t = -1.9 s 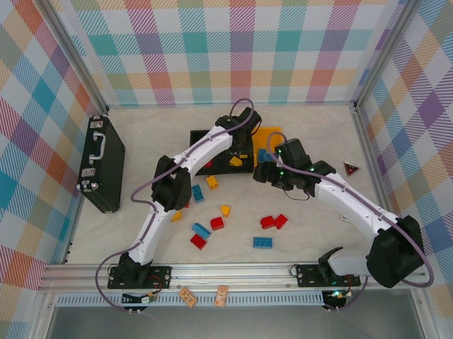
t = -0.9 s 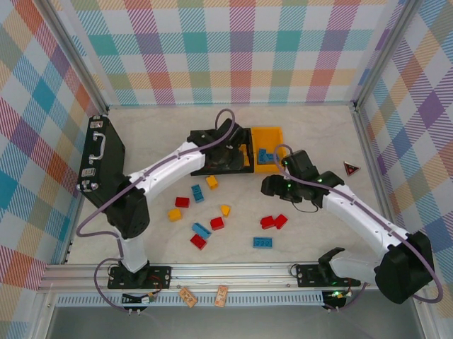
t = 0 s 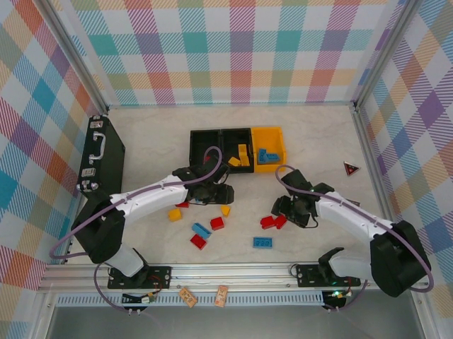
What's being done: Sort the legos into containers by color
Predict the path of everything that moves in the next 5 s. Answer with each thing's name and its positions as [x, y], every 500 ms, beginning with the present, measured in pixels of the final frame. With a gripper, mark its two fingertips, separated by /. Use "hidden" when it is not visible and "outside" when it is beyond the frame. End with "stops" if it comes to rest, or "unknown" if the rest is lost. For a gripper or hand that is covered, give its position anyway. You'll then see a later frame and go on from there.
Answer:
red lego brick: [280, 221] [282, 224] [271, 194] [234, 169] [208, 157] [203, 157] stops
robot's left gripper: [218, 198]/[230, 198] [218, 198]/[230, 198] [206, 200]/[219, 199] [176, 204]/[190, 200] [171, 207]/[185, 203] [170, 209]/[184, 204] [169, 210]/[183, 205] [169, 205]/[185, 201] [172, 202]/[189, 199] [172, 204]/[189, 203] [176, 203]/[186, 202]
robot's right gripper: [277, 213]/[292, 220] [281, 216]/[288, 219] [270, 187]/[277, 189] [230, 161]/[237, 163] [204, 152]/[211, 153] [197, 152]/[204, 153] [196, 152]/[206, 154] [205, 155]/[217, 156] [230, 187]/[243, 187] [237, 199]/[250, 199] [237, 199]/[250, 199]

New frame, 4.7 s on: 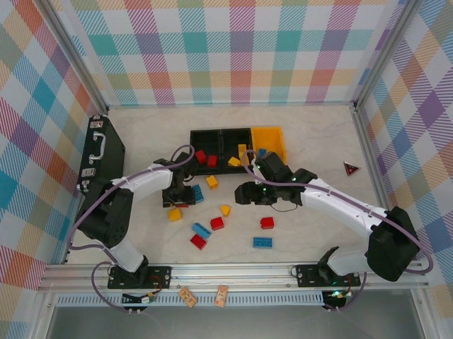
red lego brick: [182, 202] hidden hidden hidden hidden [211, 151] stops
robot's left gripper: [173, 205]/[188, 203] [175, 202]/[185, 202] [182, 176]/[192, 174] [197, 155]/[207, 153] [202, 149]/[212, 148] [200, 149]/[214, 147] [195, 155]/[209, 152] [196, 178]/[211, 177] [176, 206]/[194, 203] [167, 215]/[185, 210] [169, 215]/[178, 212]
robot's right gripper: [237, 199]/[250, 199] [237, 198]/[250, 199] [238, 197]/[251, 198] [243, 191]/[257, 192] [242, 181]/[255, 184] [242, 181]/[256, 183] [246, 183]/[260, 185] [255, 196]/[270, 199] [256, 199]/[271, 202] stops

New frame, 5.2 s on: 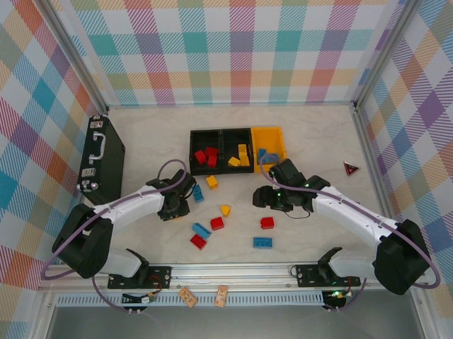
yellow square lego brick: [175, 213] hidden [224, 153] [229, 150] [233, 147] [232, 145] [232, 144] [232, 144] [232, 144] [232, 144] hidden
red lego brick: [267, 223] [267, 223] [267, 223] [267, 223] [267, 223] [267, 223] [267, 223] [267, 223] [261, 213] [239, 184] [215, 156]
robot's left gripper: [170, 213]/[179, 211] [191, 180]/[200, 178] [215, 155]/[223, 154] [227, 146]/[236, 145] [227, 147]/[239, 147] [229, 148]/[242, 147] [212, 174]/[226, 174] [199, 198]/[212, 196] [197, 200]/[210, 198] [181, 207]/[194, 202] [175, 211]/[188, 206]
robot's right gripper: [256, 201]/[271, 204] [256, 198]/[271, 201] [257, 181]/[272, 185] [258, 178]/[272, 182] [258, 177]/[273, 182] [261, 179]/[275, 184] [265, 197]/[280, 201] [259, 218]/[275, 218] [261, 219]/[271, 219] [233, 181]/[242, 180] [207, 155]/[217, 154]

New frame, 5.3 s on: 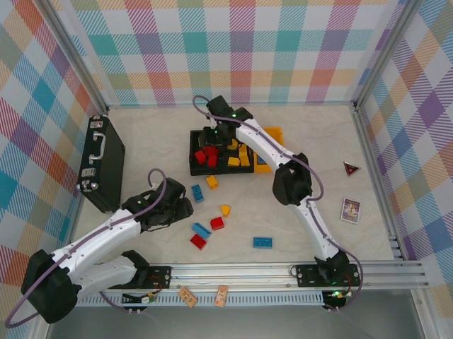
small blue lego brick: [198, 196] [198, 196] [198, 196] [198, 196] [198, 196] [198, 197] hidden hidden hidden [269, 150] [270, 152]
robot's left gripper: [173, 213]/[187, 208] [174, 214]/[187, 209] [175, 215]/[189, 210] [177, 212]/[192, 207] [187, 198]/[203, 193] [192, 197]/[201, 195] [194, 195]/[201, 194] [216, 177]/[223, 177] [248, 159]/[255, 159] [269, 147]/[276, 146] [267, 148]/[280, 148]
robot's right gripper: [203, 145]/[212, 145] [200, 143]/[212, 144] [205, 146]/[218, 147] [226, 169]/[239, 170] [250, 194]/[264, 195] [253, 198]/[267, 199] [253, 197]/[267, 199] [262, 194]/[277, 197] [279, 193]/[293, 199] [283, 193]/[298, 200] [286, 194]/[300, 201]

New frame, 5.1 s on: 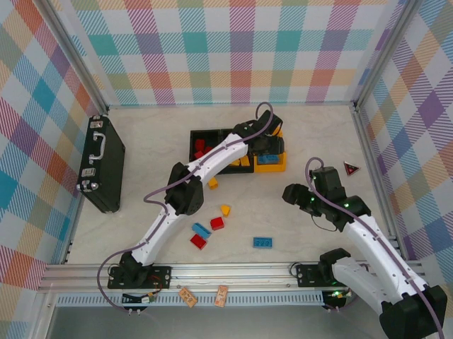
long blue lego brick: [263, 242] [263, 242] [263, 242] [263, 242] [263, 242] [262, 229] [266, 182] [267, 151] [267, 144] stops
robot's left gripper: [267, 149]/[279, 149] [250, 154]/[264, 154] [219, 191]/[233, 191] [202, 211]/[218, 211] [202, 213]/[218, 213] [200, 213]/[216, 213] [203, 202]/[220, 201] [206, 195]/[222, 194] [204, 196]/[221, 194] [203, 197]/[220, 195] [190, 199]/[206, 194]
robot's right gripper: [286, 194]/[301, 201] [284, 197]/[299, 203] [272, 216]/[290, 221] [261, 237]/[282, 240] [252, 239]/[273, 240] [252, 233]/[268, 234] [261, 170]/[276, 175] [261, 145]/[275, 150] [260, 139]/[273, 144] [259, 139]/[275, 145] [262, 143]/[279, 149]

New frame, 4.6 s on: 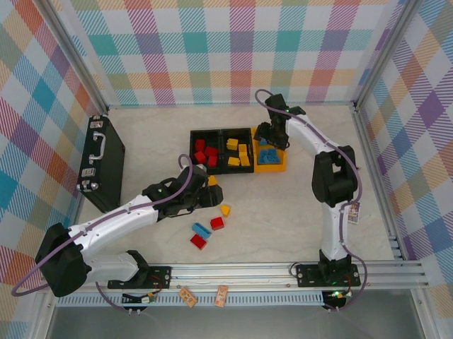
robot's left gripper: [202, 197]/[219, 195] [188, 199]/[204, 194] [184, 199]/[199, 195] [188, 188]/[202, 185] [191, 189]/[197, 188] [205, 175]/[212, 174] [241, 160]/[248, 159] [263, 147]/[270, 147] [264, 150]/[276, 150] [256, 147]/[269, 146] [229, 170]/[243, 170]
robot's right gripper: [260, 139]/[276, 146] [261, 149]/[278, 155] [250, 188]/[266, 190] [253, 194]/[269, 198] [253, 194]/[269, 197] [261, 190]/[277, 194] [276, 195]/[292, 201] [282, 198]/[298, 206] [283, 199]/[299, 207] [283, 200]/[299, 208] [276, 199]/[292, 206]

